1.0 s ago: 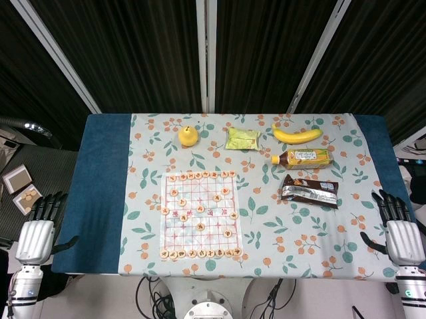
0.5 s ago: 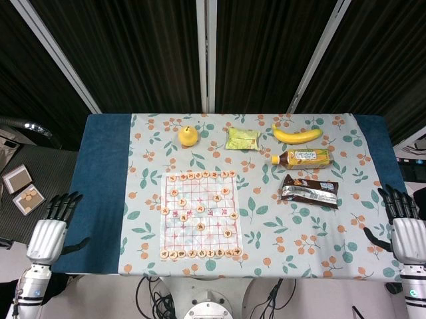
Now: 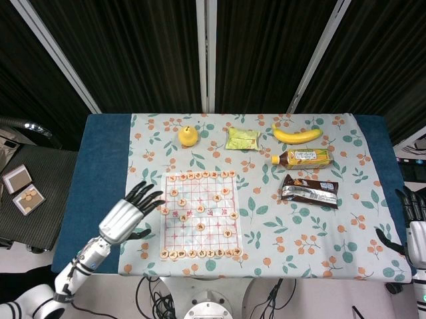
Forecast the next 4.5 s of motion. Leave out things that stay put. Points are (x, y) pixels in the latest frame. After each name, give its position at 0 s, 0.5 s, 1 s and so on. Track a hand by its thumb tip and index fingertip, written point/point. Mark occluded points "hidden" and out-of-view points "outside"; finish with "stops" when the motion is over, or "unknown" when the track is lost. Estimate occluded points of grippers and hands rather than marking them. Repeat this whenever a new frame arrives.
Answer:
round wooden xiangqi piece: (183, 217) (183, 217) (183, 217) (183, 217) (183, 217) (183, 217) (184, 212) (183, 208) stops
left robot hand: (150, 230)/(164, 201) (171, 226)/(185, 208) (177, 225)/(187, 210) (182, 224)/(189, 212) (182, 223)/(187, 213) (182, 222)/(186, 214) (183, 217)/(187, 208) (182, 213)/(186, 205) (181, 215)/(190, 200) (109, 222)/(104, 187)
right robot hand: (377, 229)/(396, 190) (386, 235)/(408, 196) (386, 236)/(408, 197) (389, 237)/(411, 199) (389, 237)/(411, 199) (389, 237)/(411, 199) (389, 239)/(411, 199) (390, 239)/(411, 200) (391, 239)/(412, 201) (385, 241)/(406, 203)

